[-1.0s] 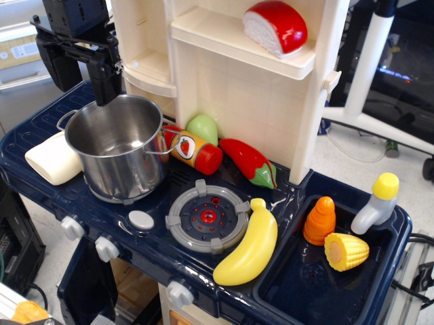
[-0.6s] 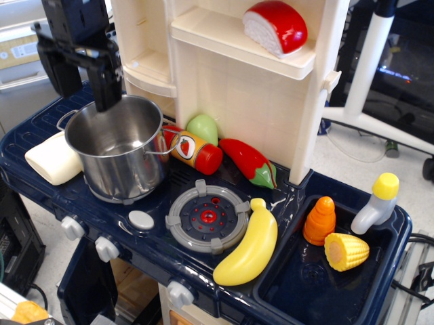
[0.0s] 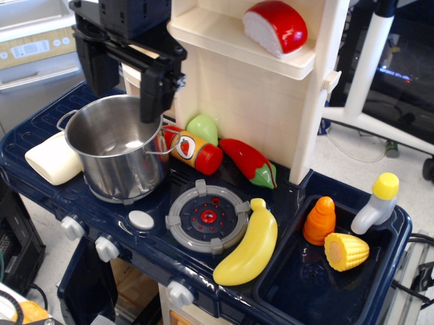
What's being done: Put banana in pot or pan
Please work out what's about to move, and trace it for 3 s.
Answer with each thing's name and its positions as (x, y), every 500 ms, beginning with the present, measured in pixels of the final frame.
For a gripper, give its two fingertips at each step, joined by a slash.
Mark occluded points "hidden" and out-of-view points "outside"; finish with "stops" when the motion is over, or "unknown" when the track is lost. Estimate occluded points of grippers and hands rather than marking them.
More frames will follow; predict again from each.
yellow toy banana: (251, 249) (251, 249) (251, 250) (251, 251) (252, 252) (168, 173) (83, 94)
black robot gripper: (104, 93)/(149, 121) (174, 155)/(232, 187) (194, 187)/(248, 213) (214, 218)/(264, 239) (234, 249)/(279, 265) (153, 173)/(196, 191) (72, 97)/(112, 116)

